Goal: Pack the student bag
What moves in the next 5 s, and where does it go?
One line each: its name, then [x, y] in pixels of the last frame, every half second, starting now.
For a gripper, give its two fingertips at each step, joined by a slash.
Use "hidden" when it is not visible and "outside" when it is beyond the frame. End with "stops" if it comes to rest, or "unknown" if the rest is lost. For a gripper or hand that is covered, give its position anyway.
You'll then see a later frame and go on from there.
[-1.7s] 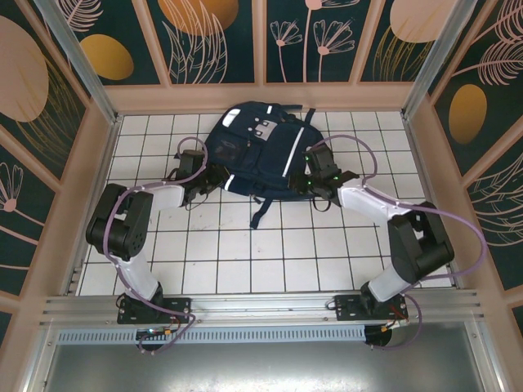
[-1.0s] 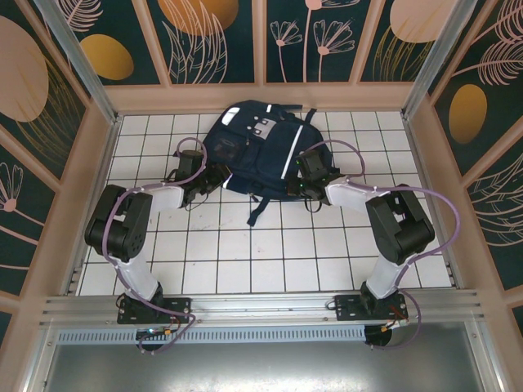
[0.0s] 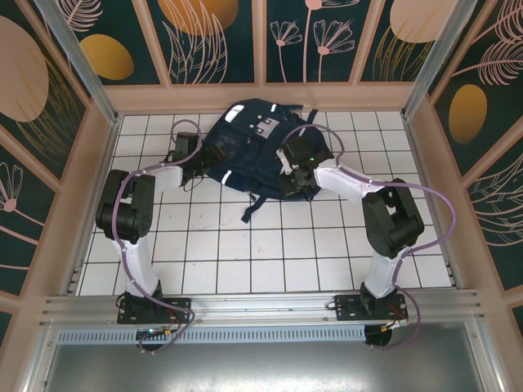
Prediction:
navy blue backpack: [266, 151] [261, 153] [255, 155] [252, 157] stops
robot's left gripper: [209, 165]/[218, 157] [203, 171]/[220, 155] [225, 189]/[236, 173] [229, 190]/[239, 174] [229, 190]/[239, 174] [231, 188]/[242, 170] [242, 179]/[243, 177] [243, 176]/[243, 176] stops
robot's right gripper: [303, 183]/[303, 183] [265, 181]/[265, 181] [257, 172]/[257, 172] [260, 188]/[270, 185] [265, 192]/[272, 189] [266, 191]/[266, 191] [265, 183]/[265, 183] [268, 186]/[276, 183] [269, 192]/[278, 188] [272, 189]/[272, 189] [280, 186]/[281, 186]

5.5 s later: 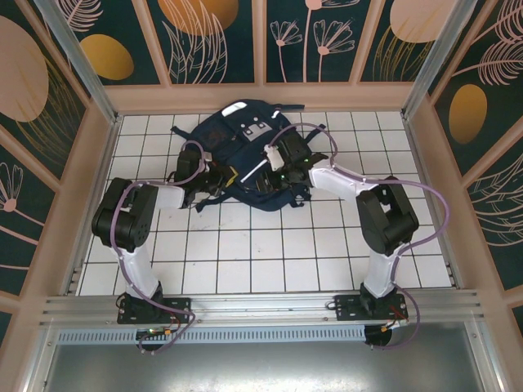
robot's right gripper: [273, 183]/[282, 180] [262, 187]/[276, 182] [254, 187]/[269, 183] [260, 185]/[267, 183] [265, 185]/[265, 185] [280, 181]/[280, 181] [298, 182]/[298, 182] [264, 184]/[278, 179] [254, 184]/[268, 179] [261, 182]/[265, 181] [269, 184]/[269, 184]

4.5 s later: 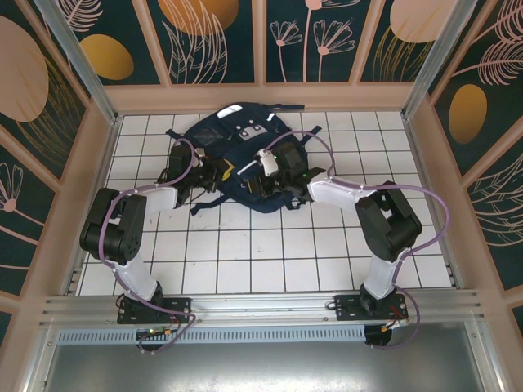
navy blue backpack: [247, 156] [249, 158] [251, 159] [264, 165] [276, 172] [278, 174] [282, 174] stops
robot's left gripper: [232, 170]/[232, 169] [232, 171]/[232, 170] [233, 172]/[233, 171] [231, 171]/[231, 171] [216, 148]/[233, 133] [221, 179]/[230, 165] [239, 181]/[240, 181] [242, 179]/[243, 178] [243, 176]/[243, 175] [243, 175]/[243, 174] [216, 160]/[237, 148]
robot's right gripper: [261, 182]/[264, 181] [269, 184]/[269, 184] [299, 179]/[299, 179] [307, 183]/[307, 183] [268, 196]/[268, 196] [259, 187]/[259, 187] [260, 190]/[260, 190] [291, 207]/[291, 206] [337, 196]/[338, 196] [314, 191]/[329, 193] [317, 193]/[335, 196]

